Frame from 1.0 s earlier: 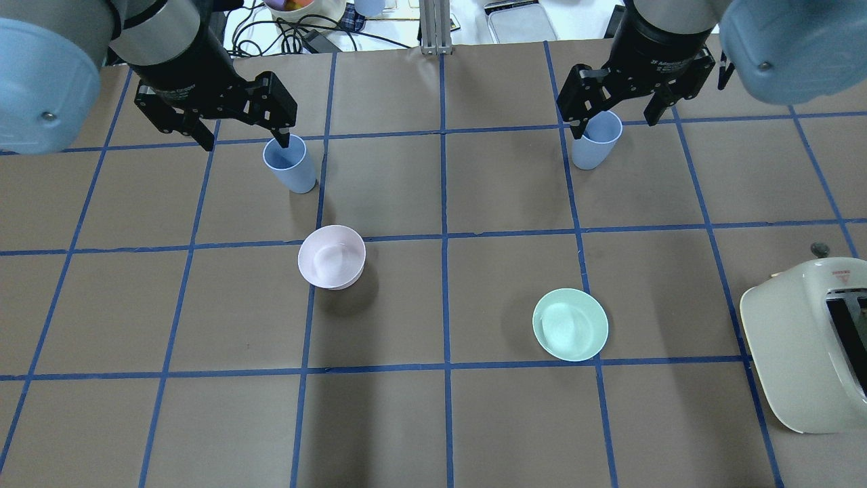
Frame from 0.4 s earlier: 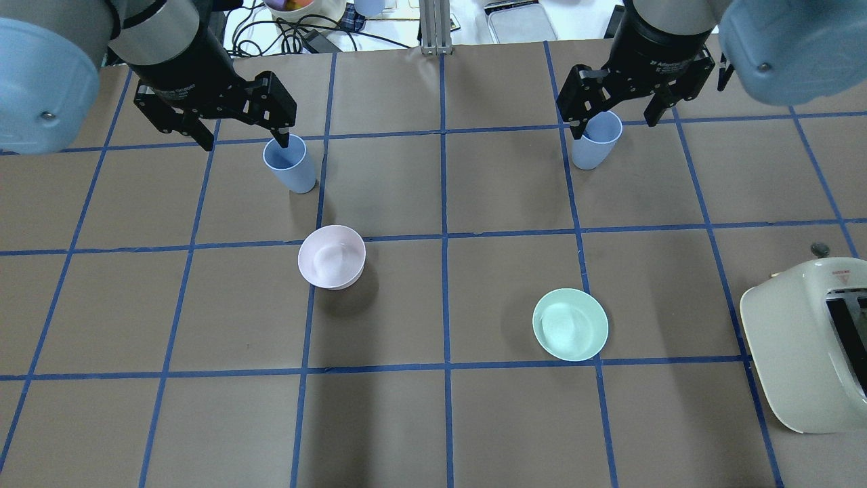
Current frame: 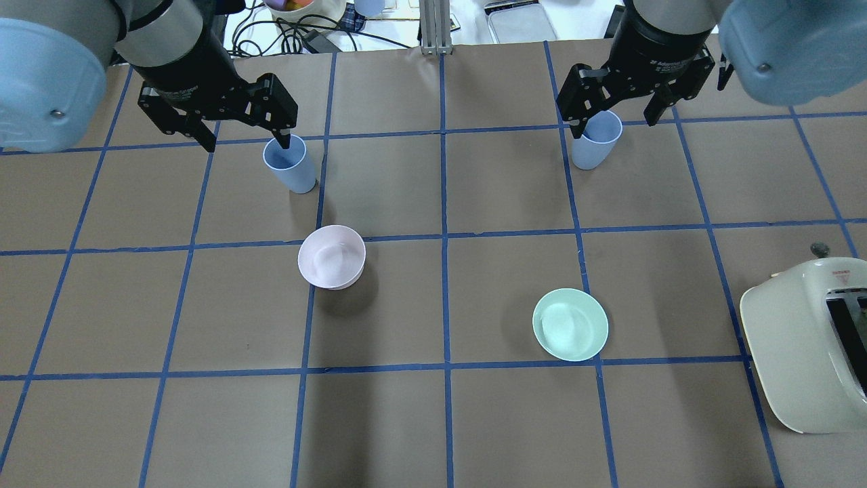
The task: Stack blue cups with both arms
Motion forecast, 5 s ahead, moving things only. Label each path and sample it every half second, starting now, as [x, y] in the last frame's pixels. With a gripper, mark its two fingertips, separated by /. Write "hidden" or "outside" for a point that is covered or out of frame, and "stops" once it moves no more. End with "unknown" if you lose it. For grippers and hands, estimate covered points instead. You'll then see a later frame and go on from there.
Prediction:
blue cup: [290, 164] [290, 164] [290, 164] [290, 164] [291, 163] [295, 158] [345, 151] [413, 176] [436, 204] stops
blue cup: [596, 140] [596, 140] [596, 140] [596, 140] [596, 140] [596, 140] [596, 140] [596, 140] [593, 138] [580, 129] [526, 146]
robot's left gripper: [217, 147]/[285, 143] [218, 149]/[284, 144] [238, 138]/[297, 135] [261, 137]/[311, 135] [271, 149]/[316, 147] [297, 153]/[304, 153] [358, 137]/[360, 137] [443, 163]/[446, 163] [452, 199]/[459, 199] [413, 169]/[461, 164] [321, 165]/[388, 167]
robot's right gripper: [576, 132]/[644, 121] [576, 132]/[644, 121] [576, 131]/[644, 120] [584, 121]/[651, 112] [602, 113]/[662, 108] [598, 119]/[648, 115] [599, 129]/[646, 127] [601, 137]/[638, 136] [617, 134]/[619, 134] [613, 122]/[615, 122] [533, 135]/[535, 135]

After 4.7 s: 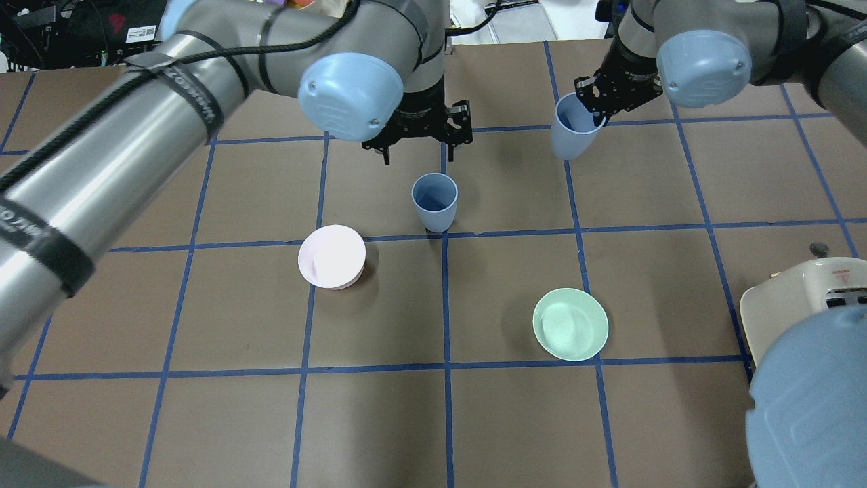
blue cup: [576, 126] [503, 155] [430, 183] [423, 183] [426, 181] [431, 180] stops
robot's left gripper: [388, 160]/[445, 156] [293, 180]/[362, 182] [252, 188]/[322, 188] [248, 180]/[318, 180] stops
robot's right gripper: [597, 122]/[599, 122] [498, 147]/[500, 147] [440, 183]/[443, 183] [446, 180]/[449, 180] [450, 177]/[452, 178] [452, 176]/[455, 176] [457, 173]/[459, 174] [442, 153]/[476, 158] [495, 103]/[554, 104] [560, 103]/[626, 90] [574, 117]/[638, 101]

